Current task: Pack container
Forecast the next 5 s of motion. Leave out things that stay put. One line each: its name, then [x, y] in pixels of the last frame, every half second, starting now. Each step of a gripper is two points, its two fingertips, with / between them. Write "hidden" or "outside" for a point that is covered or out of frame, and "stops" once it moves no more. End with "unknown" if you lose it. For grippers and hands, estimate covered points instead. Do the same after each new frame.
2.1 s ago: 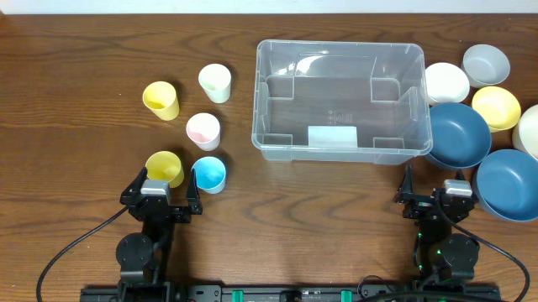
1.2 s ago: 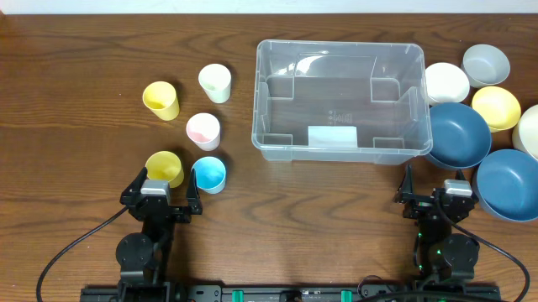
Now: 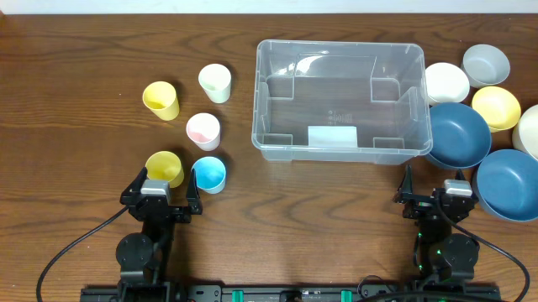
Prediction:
robot's right gripper: [408, 165]/[456, 170] [405, 163]/[452, 167] [407, 158]/[461, 152] [429, 125]/[487, 125] [475, 121]/[506, 157] [471, 148]/[489, 187] [472, 151]/[492, 189] [521, 184]/[529, 230] [509, 194]/[510, 237] [492, 201]/[495, 241] [494, 215]/[494, 229]

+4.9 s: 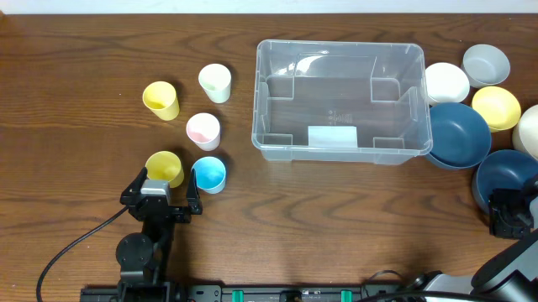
dark blue bowl: [508, 185] [507, 196] [529, 172] [467, 128] [349, 69] [308, 78] [305, 89] [305, 95] stops
robot's right gripper: [493, 211]/[494, 230] [504, 235]/[504, 236] [524, 236]/[524, 236] [520, 98]/[520, 98] [358, 68]/[358, 68] [327, 93]/[327, 93] [331, 104]/[331, 104] [324, 110]/[332, 115] [313, 93]/[336, 102] [438, 66]/[480, 96] [460, 143]/[486, 179]

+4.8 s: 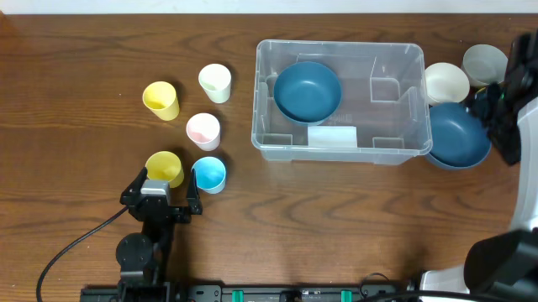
dark blue bowl: [457, 136] [456, 138] [455, 144] [483, 128] [464, 64] [363, 39] [335, 60] [306, 81] [306, 90] stops
robot's right gripper: [477, 118]/[507, 156] [450, 153]/[470, 189] [460, 183]/[462, 188] [478, 194]/[478, 194] [507, 71]/[507, 71] [358, 70]/[358, 70] [337, 88]/[337, 88] [330, 89]/[336, 93] [320, 76]/[343, 90] [496, 60]/[534, 99] outside

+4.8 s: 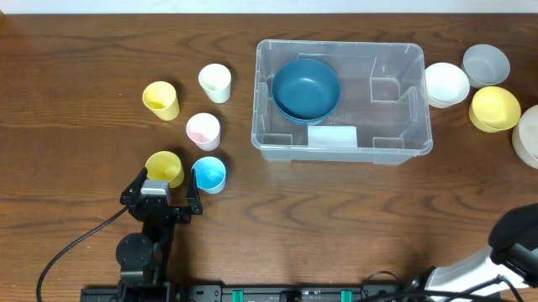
large cream bowl: [536, 138] [536, 138] [536, 138] [536, 138] [536, 162] [536, 154] [485, 12] [342, 39] [303, 71] [304, 79] [305, 87]
robot's right gripper: outside outside outside outside outside outside [499, 36]/[499, 36] [352, 70]/[352, 70] [331, 90]/[331, 90] [329, 89]/[339, 95] [318, 68]/[350, 82]

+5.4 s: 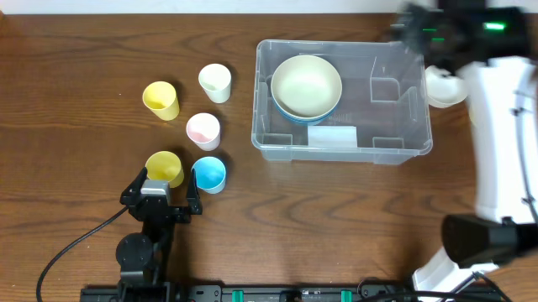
small yellow bowl: [495, 109] [495, 109] [495, 109] [495, 110] [492, 123] [509, 86] [532, 35] [423, 47] [385, 64] [370, 74] [365, 82]
robot's right gripper: [421, 31]/[464, 59] [536, 95]/outside [510, 117]/[532, 153] [493, 124]/[515, 157] [491, 140]/[506, 162] [522, 164]/[522, 164] outside [425, 58]/[425, 58] [400, 80]/[400, 80] [385, 86]/[385, 86] [382, 90]/[383, 90]

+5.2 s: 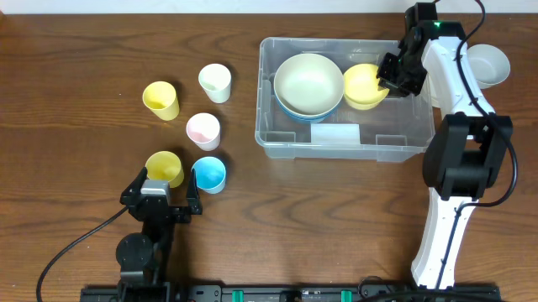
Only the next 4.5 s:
small white bowl: [446, 85] [446, 85] [446, 85] [446, 85] [446, 85] [452, 94] [458, 103] [480, 83] [465, 34] [400, 18]
robot's right gripper: [378, 88]/[388, 93] [372, 66]/[393, 77] [450, 15]/[491, 42] [467, 67]/[499, 95] [453, 88]/[482, 115] [453, 96]/[481, 123] [458, 113]/[469, 123] [505, 121]/[505, 121] [483, 12]/[483, 12] [406, 52]/[406, 52]

